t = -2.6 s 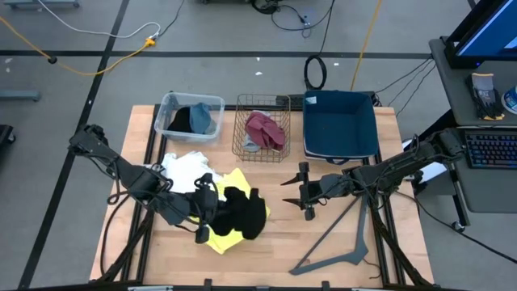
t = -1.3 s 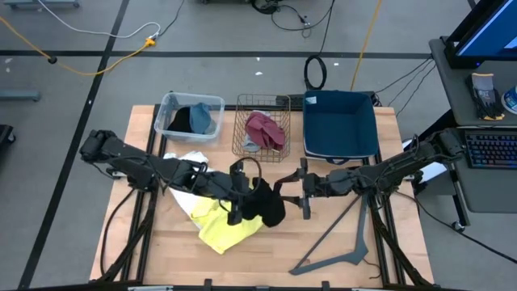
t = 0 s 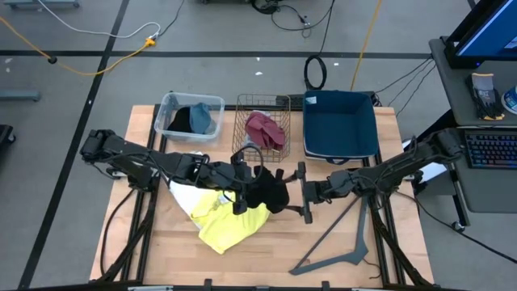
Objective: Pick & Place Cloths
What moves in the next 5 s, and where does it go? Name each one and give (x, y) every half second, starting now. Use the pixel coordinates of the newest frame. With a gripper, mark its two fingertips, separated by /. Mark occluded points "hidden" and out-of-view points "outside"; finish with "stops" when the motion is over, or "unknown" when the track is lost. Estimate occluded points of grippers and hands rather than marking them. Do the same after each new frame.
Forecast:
black cloth: (267, 190) (269, 188) (270, 182) (271, 177) (267, 145) (265, 118) (264, 113) (262, 120) (259, 127) stops
robot's left gripper: (263, 184)/(263, 184) (269, 189)/(269, 189) (268, 192)/(268, 194) (234, 186)/(235, 191) (217, 180)/(219, 185) (211, 187)/(213, 192) (215, 195)/(217, 200) (219, 198)/(220, 203) stops
robot's right gripper: (277, 206)/(275, 185) (269, 196)/(271, 176) (269, 186)/(269, 185) (272, 171)/(272, 171) (274, 139)/(274, 139) (277, 102)/(277, 102) (268, 104)/(268, 104) (258, 111)/(258, 110) (263, 121)/(263, 120) (260, 123)/(262, 121) (263, 128)/(268, 120)

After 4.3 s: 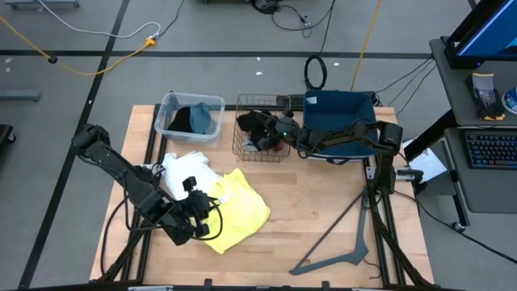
yellow cloth: (230, 211) (230, 211) (230, 211) (230, 211) (230, 211) (230, 211) (231, 210) (244, 209) (257, 209) (261, 212) (258, 221)
robot's left gripper: (218, 200)/(220, 205) (218, 200)/(220, 205) (219, 205)/(220, 210) (220, 218)/(220, 223) (223, 221)/(224, 226) (227, 216)/(228, 221) (233, 208)/(235, 216) (245, 207)/(247, 219) (255, 215)/(255, 217) (262, 221)/(262, 222) (265, 225)/(265, 225)
robot's right gripper: (262, 122)/(262, 121) (260, 127)/(264, 121) (265, 132)/(270, 121) (271, 160)/(271, 148) (281, 186)/(279, 174) (281, 187)/(279, 175) (281, 187)/(279, 175) (281, 187)/(279, 175) (281, 187)/(279, 175) (280, 187)/(279, 175) (277, 181)/(276, 169)

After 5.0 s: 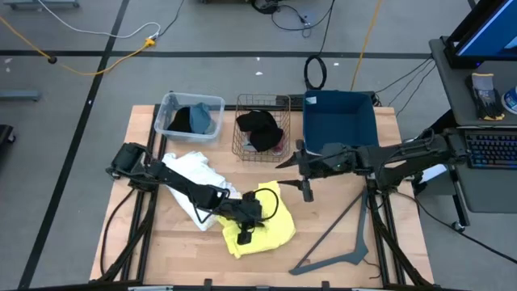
yellow cloth: (258, 221) (260, 226) (258, 207) (258, 195) (256, 196) (251, 194) (250, 195) (255, 186) (283, 147) (329, 100) (341, 93)
robot's left gripper: (265, 225)/(265, 225) (266, 223)/(266, 224) (260, 203)/(260, 204) (260, 186)/(260, 187) (260, 187)/(259, 188) (260, 188)/(260, 189) (260, 188)/(260, 189) (260, 180)/(259, 187) (238, 157)/(240, 171) (232, 163)/(234, 175) (230, 168)/(232, 181)
robot's right gripper: (277, 181)/(276, 169) (290, 178)/(289, 165) (295, 190)/(292, 176) (289, 202)/(285, 189) (277, 197)/(275, 177) (265, 192)/(264, 171) (263, 186)/(263, 182) (264, 177)/(264, 175) (291, 134)/(292, 133) (339, 90)/(340, 89) (346, 82)/(347, 81)

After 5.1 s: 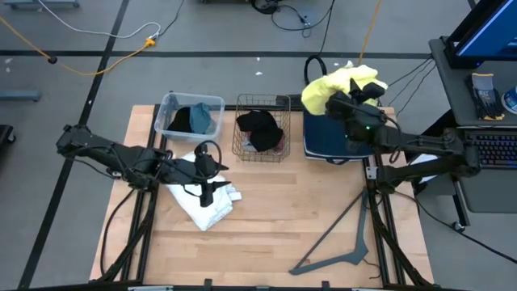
yellow cloth: (343, 91) (347, 98) (347, 107) (339, 118) (332, 126) (330, 127) (328, 128) (327, 129) (329, 134) (332, 137) (333, 137)
robot's left gripper: (230, 169)/(231, 182) (230, 169)/(231, 182) (230, 169)/(231, 182) (231, 169)/(233, 182) (231, 169)/(233, 182) (231, 169)/(233, 182) (231, 169)/(233, 182) (231, 169)/(233, 182) (231, 169)/(233, 182) (231, 171)/(233, 184) (216, 185)/(221, 195)
robot's right gripper: (348, 81)/(350, 80) (353, 86)/(354, 86) (351, 100)/(352, 99) (341, 112)/(342, 111) (329, 127)/(331, 125) (327, 128)/(333, 123) (328, 131)/(336, 123) (328, 132)/(338, 123) (323, 135)/(334, 125) (320, 132)/(324, 127) (313, 137)/(313, 137)

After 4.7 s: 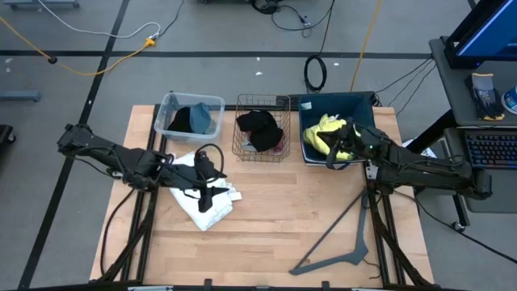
white cloth: (199, 189) (199, 189) (199, 189) (199, 189) (199, 189) (201, 187) (203, 185) (204, 183) (205, 181) (212, 200) (237, 223)
robot's left gripper: (228, 176)/(230, 189) (206, 185)/(212, 195) (190, 196)/(198, 204) (178, 200)/(180, 211) (180, 197)/(180, 209) (182, 195)/(179, 205) (190, 190)/(189, 200) (198, 191)/(197, 201) (200, 196)/(200, 197) (210, 215)/(210, 216) (230, 216)/(230, 217)
robot's right gripper: (317, 133)/(317, 133) (313, 139)/(313, 139) (312, 142)/(312, 142) (312, 141)/(312, 141) (312, 140)/(312, 140) (312, 140)/(312, 140) (312, 140)/(312, 140) (311, 142)/(311, 142) (311, 142)/(311, 142) (312, 142)/(312, 142) (318, 174)/(318, 174)

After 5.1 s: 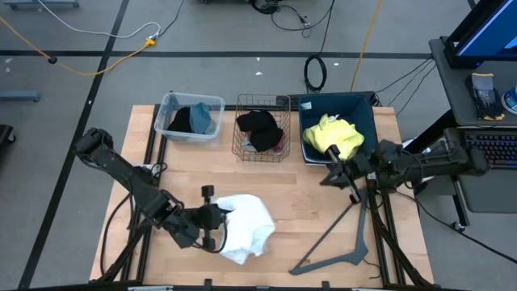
white cloth: (242, 228) (265, 206) (266, 209) (265, 217) (265, 226) (264, 226) (266, 224) (269, 222) (271, 219) (269, 211) (275, 197)
robot's left gripper: (235, 214)/(235, 215) (253, 200)/(253, 201) (257, 199)/(257, 199) (260, 209)/(260, 210) (261, 215)/(261, 215) (262, 211)/(262, 212) (264, 210)/(263, 210) (275, 204)/(275, 205) (276, 203)/(276, 203) (268, 184)/(269, 192) (231, 159)/(238, 166)
robot's right gripper: (320, 181)/(320, 181) (311, 199)/(310, 196) (297, 211)/(292, 193) (274, 211)/(270, 187) (268, 213)/(263, 191) (278, 229)/(266, 208) (280, 231)/(267, 211) (272, 227)/(263, 206) (267, 222)/(263, 216) (265, 218)/(262, 211) (271, 207)/(269, 200)

